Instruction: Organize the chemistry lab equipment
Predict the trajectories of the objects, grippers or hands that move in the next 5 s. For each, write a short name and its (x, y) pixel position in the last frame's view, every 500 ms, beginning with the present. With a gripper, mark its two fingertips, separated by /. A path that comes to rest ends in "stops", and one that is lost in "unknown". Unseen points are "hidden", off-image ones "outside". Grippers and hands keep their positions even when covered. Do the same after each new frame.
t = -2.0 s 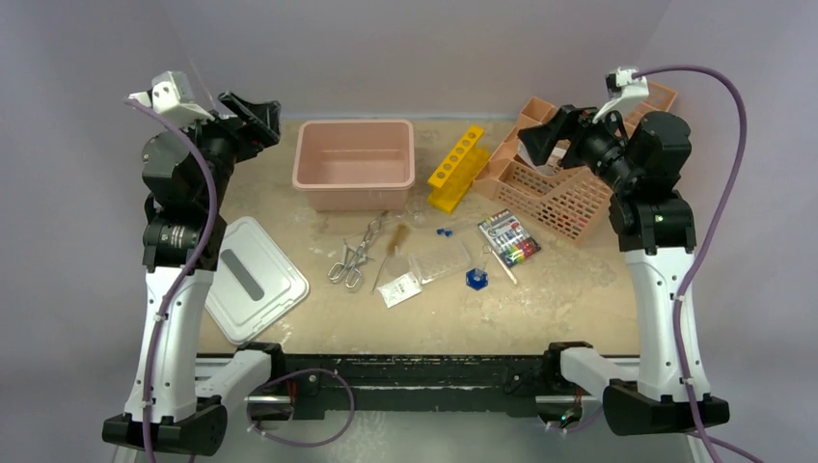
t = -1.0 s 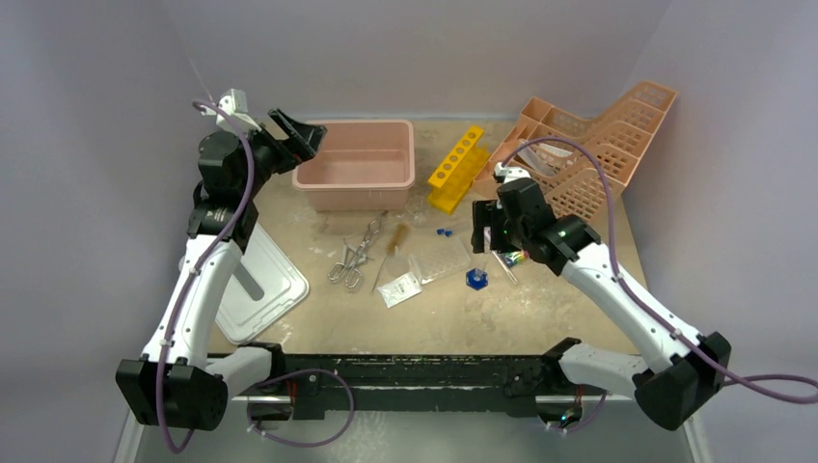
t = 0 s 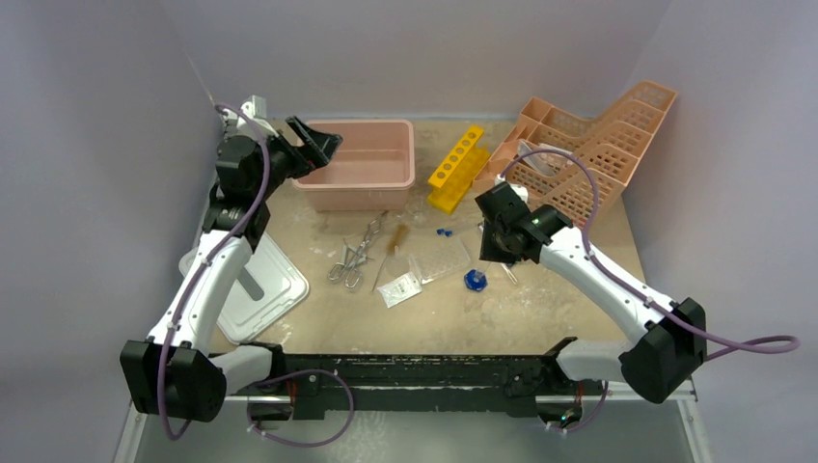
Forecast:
clear graduated cylinder with blue base: (481, 266) (465, 259) (447, 252) (435, 253) (434, 252) (424, 249) (397, 227) (371, 205) (361, 174) (357, 153) (357, 151)
robot's left gripper: (313, 148)/(340, 137) (378, 193)/(407, 198) (423, 225)/(440, 236) (432, 226)/(442, 243) (423, 221)/(434, 244) (434, 246)/(438, 261) (435, 256)/(436, 262) (395, 195)/(400, 199) (357, 136)/(364, 134) (366, 149)/(370, 143) (359, 150)/(361, 143)
robot's right gripper: (485, 256)/(492, 257) (475, 250)/(482, 250) (464, 233)/(469, 232) (451, 239)/(454, 237) (453, 236)/(457, 234) (445, 236)/(448, 234) (440, 239)/(450, 231) (463, 149)/(491, 150) (467, 129)/(493, 137) (489, 124)/(520, 127) (501, 129)/(533, 131)

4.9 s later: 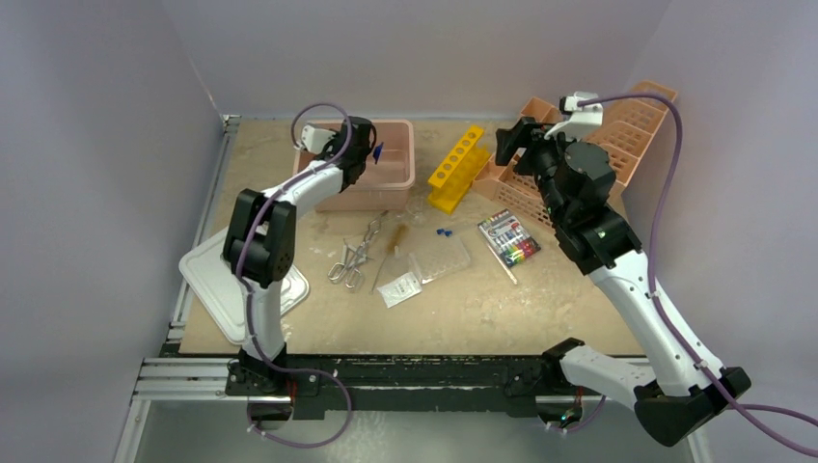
clear graduated cylinder with blue base: (355, 151) (366, 153) (371, 153) (371, 155) (370, 159) stops
metal crucible tongs: (358, 252) (358, 252) (358, 252) (358, 252) (358, 252) (358, 252) (358, 252) (358, 252) (358, 252) (358, 253) (355, 233)
robot's left gripper: (357, 147)/(359, 141) (370, 152)/(371, 146) (375, 151)/(375, 145) (376, 156)/(376, 144) (369, 162)/(374, 139) (337, 135)/(353, 112) (336, 183)/(356, 182) (364, 237)/(378, 243) (363, 242)/(374, 248) (364, 245)/(368, 247) (361, 232)/(365, 234)
robot's right gripper: (500, 129)/(533, 131) (504, 128)/(537, 130) (501, 129)/(533, 131) (506, 128)/(540, 129) (499, 130)/(534, 129) (464, 150)/(495, 146) (444, 171)/(471, 173) (443, 180)/(468, 186) (449, 182)/(474, 189) (451, 181)/(477, 188) (451, 173)/(478, 179)

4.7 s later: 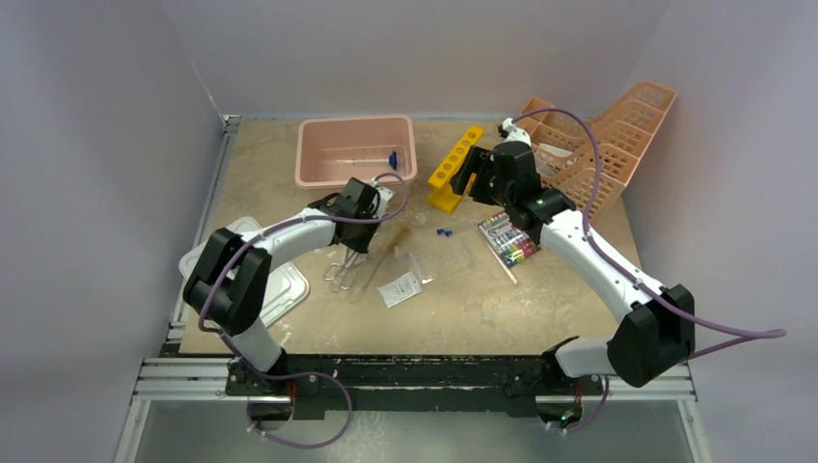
metal crucible tongs: (355, 253) (355, 215) (355, 184) (351, 161) (346, 139) (350, 159) (350, 174) hidden hidden hidden hidden
robot's left gripper: (362, 245)/(366, 247) (357, 212)/(362, 214) (362, 173)/(366, 175) (350, 135)/(354, 138) (352, 133)/(355, 137) (359, 156)/(361, 160) (361, 180)/(361, 184) (362, 180)/(364, 191) (363, 146)/(367, 160) (334, 127)/(356, 137) (360, 234)/(370, 240)
robot's right gripper: (452, 180)/(478, 187) (442, 164)/(469, 166) (399, 126)/(419, 129) (416, 123)/(438, 127) (453, 117)/(478, 125) (464, 117)/(490, 125) (466, 119)/(492, 127) (467, 122)/(494, 130) (467, 132)/(493, 139) (466, 136)/(492, 143) (465, 143)/(490, 150)

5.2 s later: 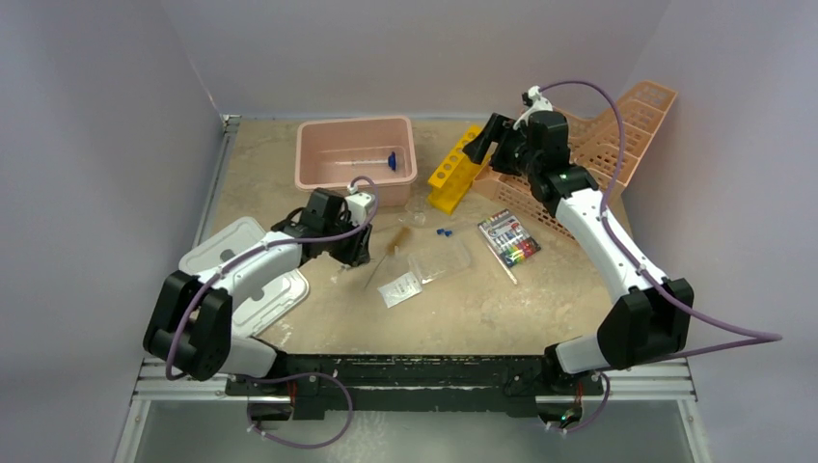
brown test tube brush: (389, 255) (389, 255) (389, 255) (386, 253) (365, 240) (354, 173) (353, 154) (351, 164) (355, 176) stops
robot's left gripper: (361, 254)/(370, 259) (373, 263)/(378, 266) (380, 262)/(385, 264) (381, 260)/(382, 261) (372, 243)/(373, 244) (351, 167)/(352, 168) (349, 159)/(349, 161) (352, 156)/(353, 158) (351, 138)/(354, 145) (345, 127)/(353, 136) (368, 202)/(376, 216)

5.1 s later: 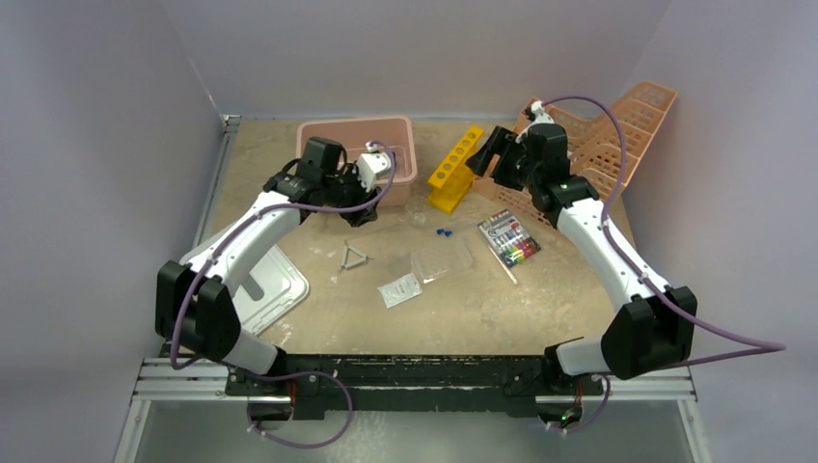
thin clear pipette: (377, 230) (377, 230) (377, 230) (377, 230) (376, 236) (376, 235) (369, 227) (362, 209) (356, 185) (351, 162) (357, 161)
robot's left gripper: (369, 204)/(378, 217) (374, 218)/(380, 228) (376, 223)/(380, 230) (378, 233)/(380, 238) (379, 233)/(381, 237) (381, 231)/(382, 233) (372, 223)/(373, 225) (370, 202)/(370, 205) (366, 156)/(367, 158) (358, 164)/(358, 165) (361, 166)/(362, 168)
robot's right gripper: (469, 161)/(493, 170) (472, 159)/(496, 168) (474, 158)/(499, 167) (474, 157)/(498, 166) (474, 156)/(498, 165) (473, 158)/(497, 166) (473, 158)/(497, 166) (473, 157)/(497, 166) (473, 157)/(498, 166) (472, 143)/(497, 153) (469, 136)/(494, 146)

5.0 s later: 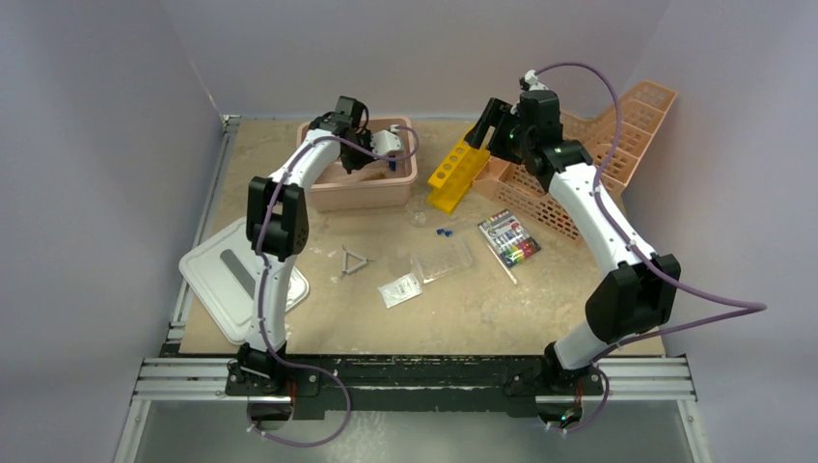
clay pipe triangle: (353, 261) (353, 261) (353, 261) (353, 261) (353, 261) (353, 261) (351, 261) (349, 261) (328, 220) (335, 171) hidden
robot's left gripper: (361, 166)/(362, 168) (356, 158)/(358, 163) (356, 137)/(360, 145) (334, 120)/(348, 134) (348, 230)/(359, 251) (350, 250)/(356, 261) (355, 263)/(358, 269) (355, 265)/(356, 267) (347, 209)/(348, 211) (350, 158)/(351, 160) (340, 180)/(341, 181)
robot's right gripper: (468, 137)/(494, 146) (474, 133)/(500, 142) (475, 136)/(500, 146) (477, 147)/(502, 156) stops

